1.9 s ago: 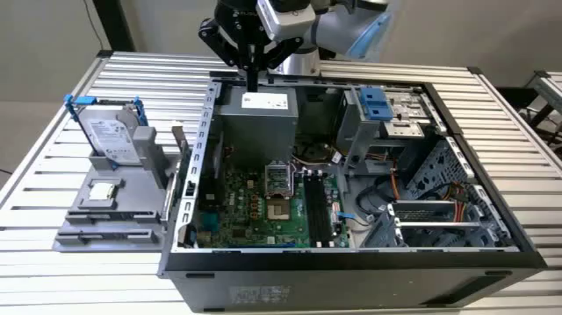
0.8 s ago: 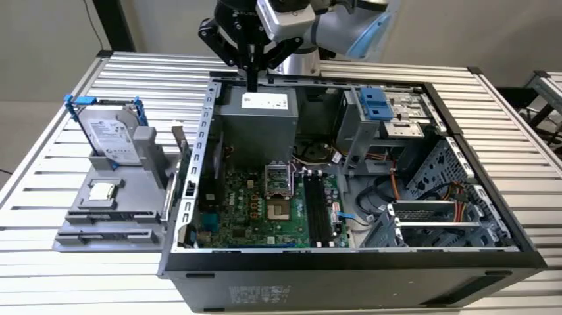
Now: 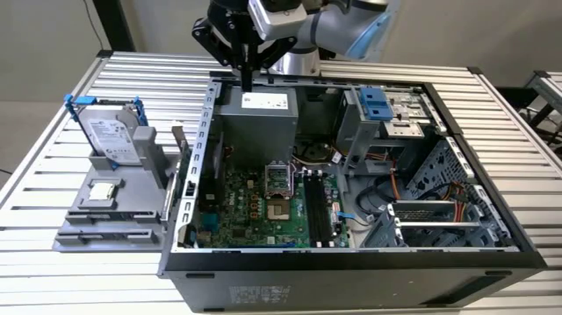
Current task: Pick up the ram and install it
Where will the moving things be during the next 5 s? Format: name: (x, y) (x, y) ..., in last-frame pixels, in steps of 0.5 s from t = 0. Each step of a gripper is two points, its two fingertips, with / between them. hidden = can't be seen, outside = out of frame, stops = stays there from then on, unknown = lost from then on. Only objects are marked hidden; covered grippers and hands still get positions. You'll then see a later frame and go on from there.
gripper: (248, 89)/(248, 89) (244, 89)/(244, 89) (239, 88)/(239, 88) (235, 88)/(235, 88) (231, 88)/(231, 88) (226, 88)/(226, 88) (221, 88)/(221, 88) (215, 88)/(215, 88) (210, 87)/(210, 87) (205, 87)/(205, 87) (199, 87)/(199, 87)

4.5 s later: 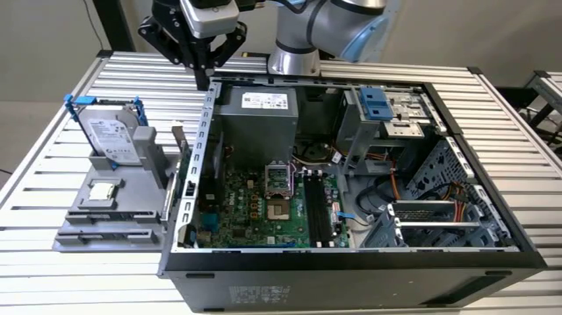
gripper: (205, 87)/(205, 87) (199, 87)/(199, 87) (193, 87)/(193, 87) (187, 87)/(187, 87) (182, 87)/(182, 87) (176, 86)/(176, 86) (169, 86)/(169, 86) (164, 86)/(164, 86) (157, 86)/(157, 86) (150, 86)/(150, 86) (142, 86)/(142, 86)

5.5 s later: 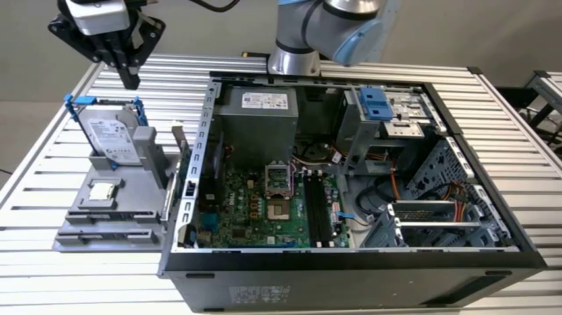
gripper: (133, 86)/(133, 86) (125, 85)/(125, 85) (116, 85)/(116, 85) (108, 85)/(108, 85) (99, 85)/(99, 85) (92, 84)/(92, 84) (87, 84)/(87, 84) (86, 84)/(86, 84) (85, 87)/(85, 87) (84, 90)/(84, 90) (83, 92)/(83, 92)

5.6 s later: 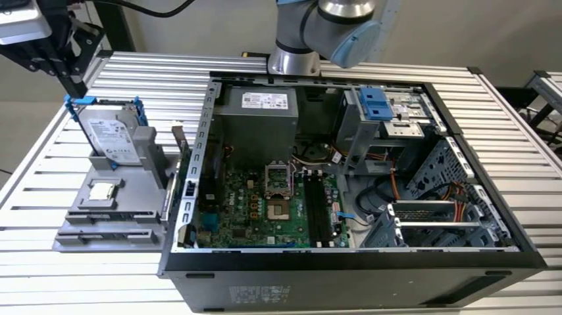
gripper: (81, 95)/(81, 95) (80, 97)/(80, 97) (78, 101)/(78, 101) (76, 104)/(76, 104) (74, 109)/(74, 109) (72, 113)/(72, 113) (70, 118)/(70, 118) (68, 122)/(68, 122) (67, 126)/(67, 126) (66, 129)/(66, 129) (64, 132)/(64, 132)

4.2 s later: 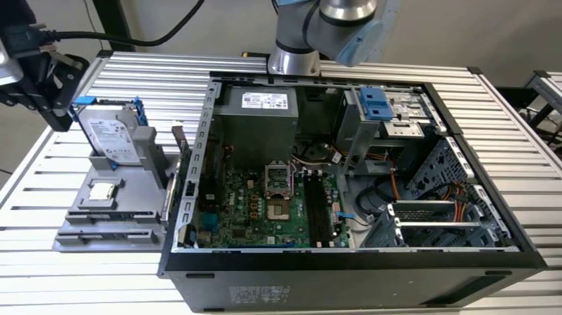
gripper: (66, 127)/(66, 127) (65, 130)/(65, 130) (64, 133)/(64, 133) (62, 136)/(62, 136) (61, 140)/(61, 140) (58, 145)/(58, 145) stops

